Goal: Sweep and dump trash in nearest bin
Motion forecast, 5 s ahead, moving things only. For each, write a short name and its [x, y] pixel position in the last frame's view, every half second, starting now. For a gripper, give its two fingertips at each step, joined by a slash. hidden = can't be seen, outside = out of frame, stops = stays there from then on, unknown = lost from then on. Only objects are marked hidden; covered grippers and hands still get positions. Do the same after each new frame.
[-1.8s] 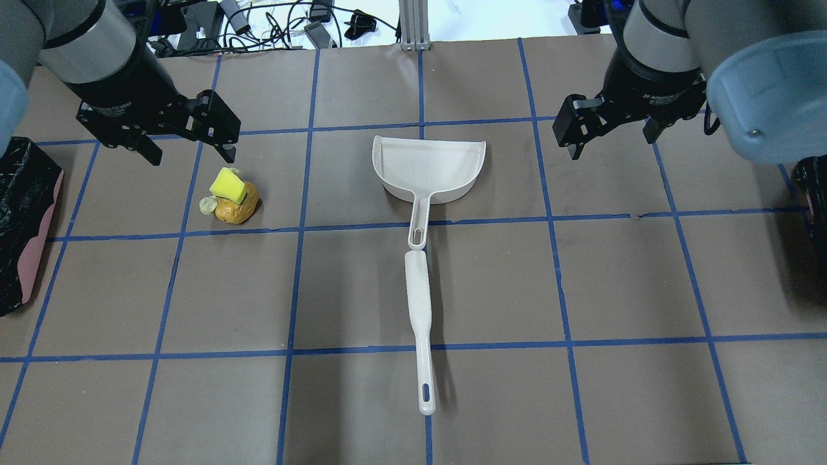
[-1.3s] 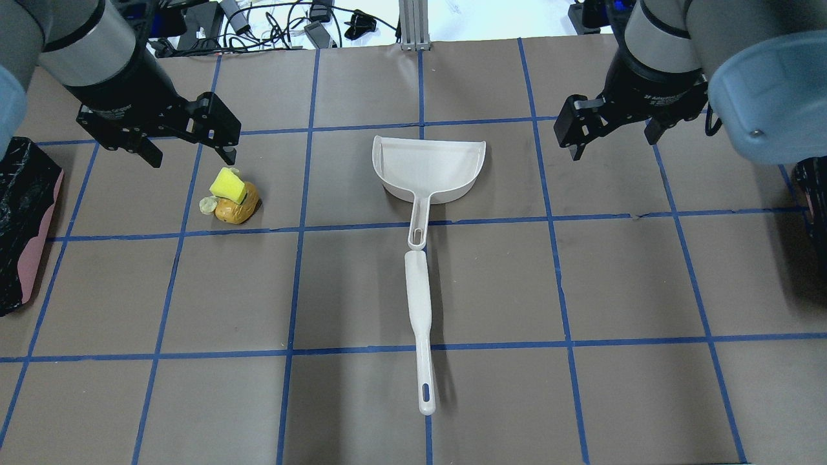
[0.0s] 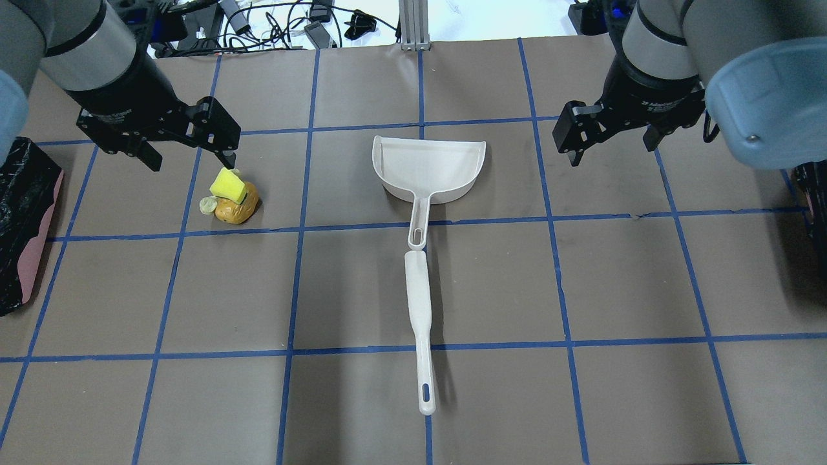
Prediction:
white dustpan: [428, 177] [428, 177] [428, 177] [428, 177] [428, 177] [428, 177] [428, 177] [428, 177] [428, 177] [439, 179] [451, 181]
robot's left gripper: [162, 165]/[230, 163] [162, 165]/[230, 163] [160, 162]/[227, 160] [168, 137]/[231, 138] [226, 99]/[281, 105] [300, 98]/[351, 108] [347, 116]/[394, 125] [385, 158]/[430, 169] [398, 202]/[442, 214] [402, 223]/[445, 235] [412, 230]/[432, 236]
robot's right gripper: [574, 160]/[644, 147] [573, 164]/[642, 151] [562, 175]/[630, 163] [513, 194]/[577, 191] [450, 206]/[508, 205] [416, 245]/[470, 241] [402, 310]/[454, 300] [395, 345]/[446, 334] [404, 362]/[447, 352] [410, 364]/[444, 357] [408, 368]/[437, 363]

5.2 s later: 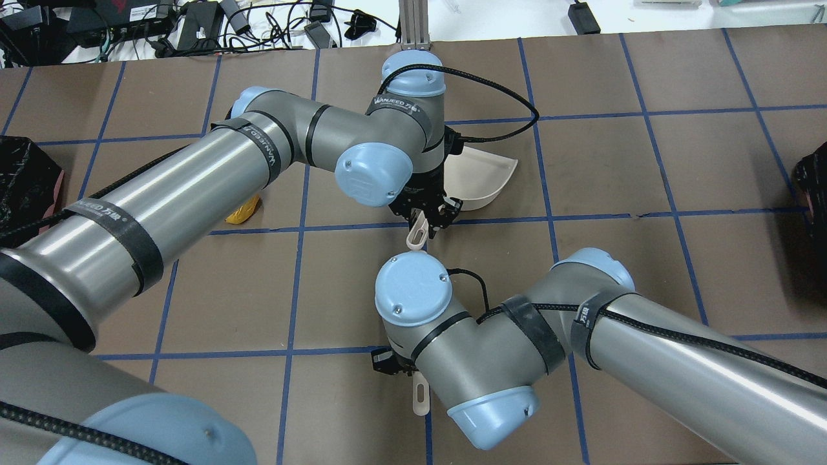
white dustpan: [455, 182] [458, 166] [403, 119] [284, 94] [200, 92] [174, 132] [148, 172] [136, 205] [147, 209] [153, 208] [155, 207]
white brush: [417, 327] [410, 327] [409, 312] [407, 277] [394, 248] [363, 232] [333, 215] [303, 208] [280, 209] [258, 210] [227, 214]
robot's left gripper: [413, 231]/[430, 236] [412, 210]/[429, 216] [354, 140]/[370, 147] [206, 97]/[220, 106] [72, 114]/[81, 126] outside [10, 170]/[7, 185] [39, 189]/[34, 204] [54, 192]/[48, 206] [68, 189]/[62, 203] [72, 190]/[66, 204]
robot's right gripper: [408, 370]/[433, 365] [413, 370]/[428, 367] [412, 361]/[427, 359] [408, 327]/[423, 325] [402, 281]/[418, 279] [376, 247]/[391, 245] [337, 246]/[351, 245] [289, 255]/[303, 255] [265, 256]/[279, 257] [237, 253]/[251, 255] [208, 255]/[222, 258]

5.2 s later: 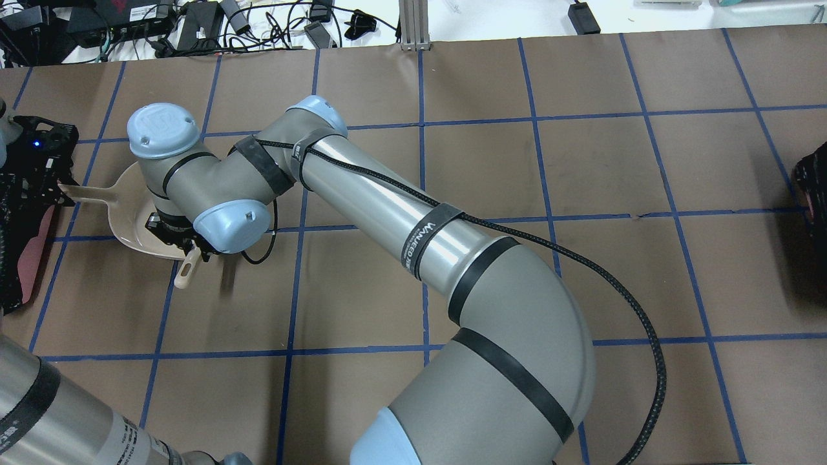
white brush: [217, 216] [179, 218] [160, 220] [150, 219] [157, 215] [164, 212] [144, 240] [118, 281] [104, 296] [136, 266] [171, 232]
yellow sponge piece: hidden hidden hidden hidden hidden hidden hidden [157, 213] [153, 223] [148, 224] [143, 224]
robot's right gripper: [193, 254]/[207, 257] [150, 252]/[166, 255] [130, 253]/[146, 257] [122, 253]/[138, 257] [150, 256]/[167, 259] [142, 252]/[160, 256] [115, 273]/[133, 277] [94, 318]/[111, 322] [81, 331]/[98, 336] [69, 351]/[87, 355] [120, 311]/[137, 315]

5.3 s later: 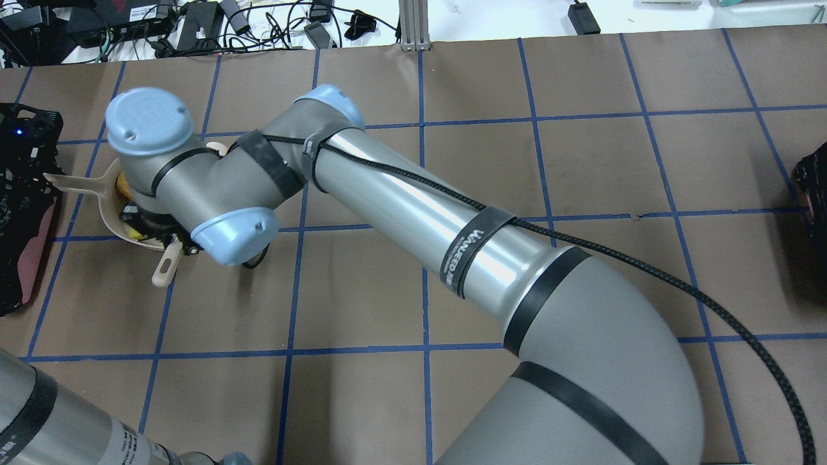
white dustpan: [146, 194] [125, 181] [66, 155] [0, 142] hidden hidden hidden hidden [0, 101] [35, 71] [104, 51]
white brush: [191, 212] [284, 164] [376, 151] [436, 200] [436, 276] [429, 309] [423, 331] [420, 336] [422, 343] hidden hidden
yellow sponge piece: [140, 225] [127, 209] [76, 187] [8, 178] hidden hidden [1, 195] hidden hidden hidden hidden
orange-brown bread roll: [138, 189] [118, 177] [62, 158] [0, 150] hidden hidden hidden hidden hidden hidden hidden
pale curved food scrap: hidden [136, 147] [81, 129] [0, 114] hidden hidden hidden [1, 186] hidden hidden hidden
robot's left gripper: [58, 179]/[53, 194] [37, 177]/[34, 192] outside outside outside outside outside outside outside outside outside/[4, 88]
robot's right gripper: [169, 250]/[185, 254] [270, 190]/[285, 193] [371, 195]/[387, 196] [441, 250]/[457, 249] [430, 325]/[446, 324] [427, 361]/[443, 360] [424, 373]/[440, 371] [425, 380]/[441, 378] [425, 380]/[443, 378] [407, 378]/[458, 372] [404, 375]/[458, 369]

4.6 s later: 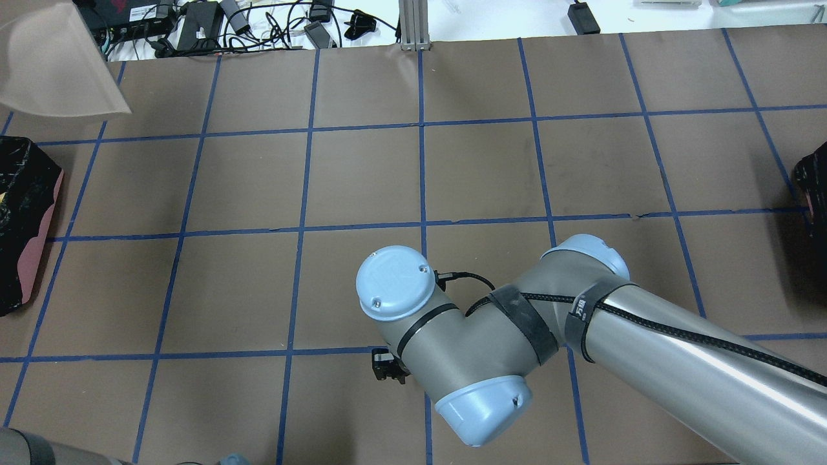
white dustpan: [45, 62] [118, 48] [178, 48] [240, 69] [304, 96] [370, 129] [410, 155] [422, 163] [429, 169] stops
robot's left gripper: outside [8, 72]/[23, 87] [90, 78]/[107, 89] [164, 91]/[183, 98] [248, 131]/[268, 135] [331, 171]/[350, 174] [384, 203]/[402, 205] [401, 214]/[418, 216] [405, 217]/[423, 218] [410, 222]/[429, 222] [387, 199]/[432, 199]
robot's right gripper: [406, 377]/[458, 371] [404, 375]/[458, 368] [408, 350]/[463, 342] [444, 297]/[501, 284] [525, 231]/[586, 216] [575, 172]/[643, 154] [560, 152]/[628, 135] [554, 148]/[622, 132] [541, 149]/[608, 136] stops

